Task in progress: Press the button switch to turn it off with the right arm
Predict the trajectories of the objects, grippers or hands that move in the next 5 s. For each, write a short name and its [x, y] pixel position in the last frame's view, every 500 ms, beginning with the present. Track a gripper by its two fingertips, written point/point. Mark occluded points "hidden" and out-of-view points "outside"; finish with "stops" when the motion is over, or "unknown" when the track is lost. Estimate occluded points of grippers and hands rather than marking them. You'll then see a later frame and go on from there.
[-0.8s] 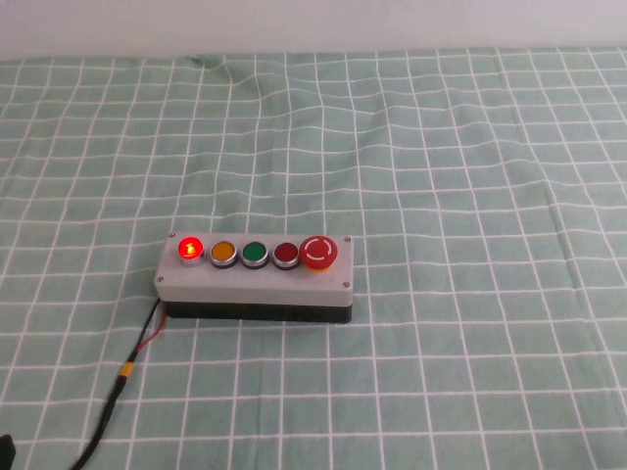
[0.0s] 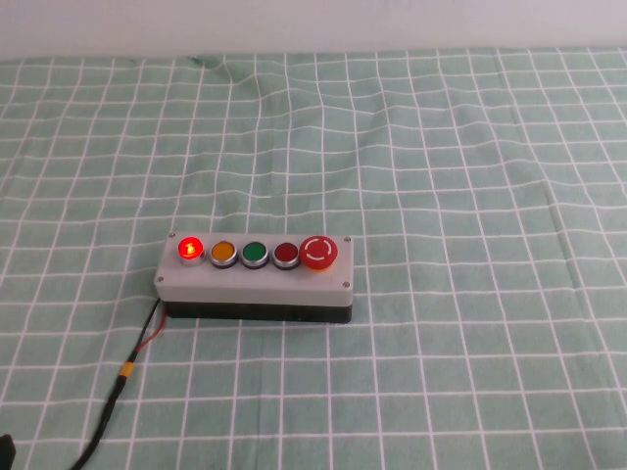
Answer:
right gripper: outside outside outside outside outside outside [501, 58]/[500, 43] [215, 156]/[209, 145] [190, 249]/[184, 240] [183, 158]/[175, 144] outside

